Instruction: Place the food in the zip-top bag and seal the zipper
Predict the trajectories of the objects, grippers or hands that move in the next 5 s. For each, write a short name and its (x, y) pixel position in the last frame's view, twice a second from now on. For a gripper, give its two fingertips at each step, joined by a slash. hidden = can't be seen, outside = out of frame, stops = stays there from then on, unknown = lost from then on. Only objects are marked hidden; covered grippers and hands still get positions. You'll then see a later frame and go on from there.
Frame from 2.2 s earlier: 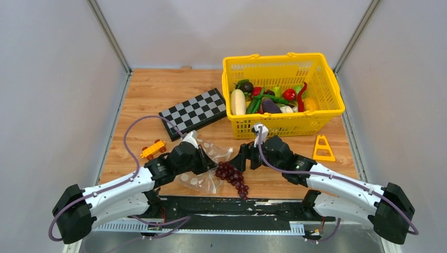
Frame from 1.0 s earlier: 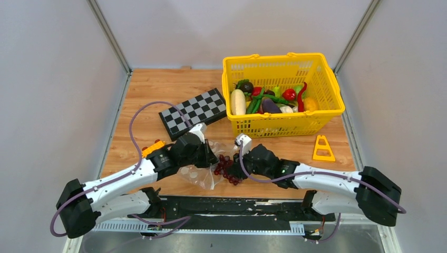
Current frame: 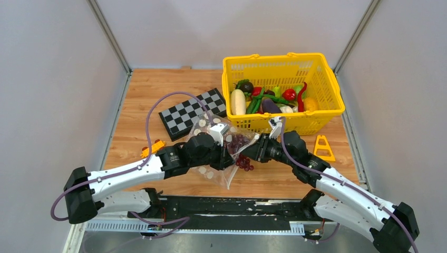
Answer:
clear dotted zip-top bag: (219, 150) (222, 162) (224, 166) (227, 163) (229, 163) (227, 161) (223, 158) (204, 145) (196, 147) (199, 146) (200, 146)
bunch of red grapes: (240, 152) (242, 155) (240, 165) (234, 174) (231, 174) (229, 171) (225, 168) (203, 160) (190, 159) stops
robot's left gripper: (235, 162)/(235, 162) (242, 171)/(242, 171) (238, 164)/(238, 164) (233, 159)/(233, 159) (232, 160)/(232, 160) (231, 159)/(231, 159) (218, 151)/(218, 151) (188, 137)/(188, 137) (182, 140)/(182, 140) (190, 140)/(190, 140) (196, 139)/(196, 139)
robot's right gripper: (242, 151)/(243, 151) (242, 154)/(244, 155) (237, 155)/(243, 154) (245, 156)/(254, 152) (244, 173)/(251, 170) (242, 171)/(245, 170) (240, 167)/(240, 166) (213, 140)/(213, 140) (210, 139)/(211, 138) (216, 137)/(225, 129) (244, 91)/(261, 86)

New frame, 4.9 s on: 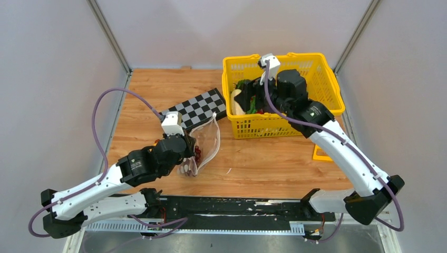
dark purple round fruit: (246, 87) (246, 87) (246, 87) (247, 89) (248, 90) (248, 90) (248, 90) (247, 91) (247, 89) (253, 81) (258, 85)
robot's left gripper: (195, 139)/(195, 139) (197, 139)/(197, 139) (199, 140)/(199, 140) (199, 140)/(199, 140) (202, 141)/(202, 141) (204, 142)/(204, 142) stops
robot's right gripper: (236, 97)/(252, 90) (249, 84)/(265, 83) (240, 87)/(255, 85) (248, 91)/(256, 90) (263, 93)/(270, 93) (248, 87)/(261, 86) (246, 94)/(259, 90) (243, 91)/(256, 88) (243, 92)/(252, 89) (252, 84)/(263, 80) (257, 87)/(268, 84)

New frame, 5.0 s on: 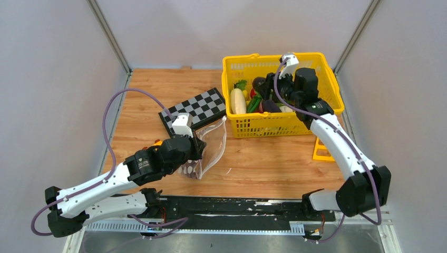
dark purple round fruit: (259, 84) (240, 111) (227, 127) (214, 143) (209, 151) (206, 158) stops
robot's right gripper: (257, 88)/(268, 85) (242, 116)/(248, 108) (215, 149)/(221, 140) (214, 144)/(225, 134) (222, 135)/(236, 122) (278, 84)/(301, 83) (297, 96)/(315, 96) (300, 104)/(317, 103) (305, 109)/(312, 109) (301, 105)/(317, 105) (305, 105)/(316, 106)

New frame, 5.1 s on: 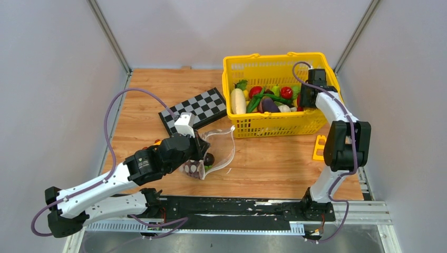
orange-yellow fruit: hidden (291, 102) (283, 95) (268, 101) (248, 124) (228, 141) (217, 141) (214, 139) hidden (208, 145) (208, 145)
robot's right gripper: (305, 105)/(316, 106) (299, 94)/(309, 95) (284, 92)/(292, 93) (274, 96)/(280, 93) (250, 130)/(253, 122) (229, 149)/(232, 140) (218, 145)/(222, 135) (214, 144)/(217, 135) (211, 146)/(217, 133) (220, 141)/(226, 126) (254, 92)/(270, 85)

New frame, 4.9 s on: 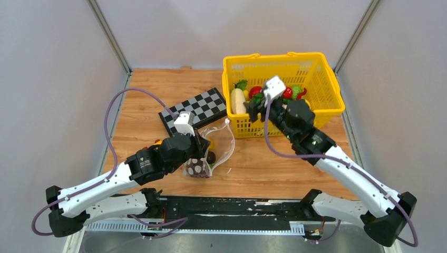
yellow plastic basket: (282, 94) (282, 95) (279, 100) (273, 120) (273, 120) (275, 119) stops
red tomato: (286, 92) hidden hidden hidden (291, 128) (292, 127) hidden hidden (284, 108) (286, 118) (282, 120)
white radish with green leaves: (238, 100) (238, 100) (237, 102) (237, 109) stops
robot's right gripper: (245, 102)/(260, 92) (284, 101)/(302, 99) (257, 112)/(270, 107) (242, 121)/(256, 115) (285, 115)/(301, 116) (285, 125)/(300, 124) (289, 124)/(301, 124) (287, 115)/(298, 115) (280, 111)/(291, 110) (284, 121)/(295, 121) (278, 120)/(289, 118)

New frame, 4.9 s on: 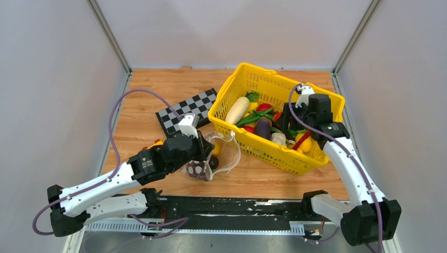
red tomato: (279, 118) (295, 128) (295, 129) (294, 130) (294, 130) (294, 130) (293, 129) (293, 127) (292, 126) (293, 130) hidden
white radish with green leaves: (239, 109) (239, 109) (239, 109) (239, 109) (238, 108) (238, 108) (238, 108) (251, 100) (260, 97) (251, 117) (244, 161)
robot's right gripper: (278, 121)/(289, 120) (271, 115)/(289, 115) (237, 103)/(252, 109) (237, 101)/(246, 108) (252, 89)/(255, 91) (247, 93)/(258, 98) (234, 101)/(244, 107) (246, 90)/(257, 95) (261, 84)/(274, 85) (246, 109)/(253, 101) (237, 161)/(240, 150)

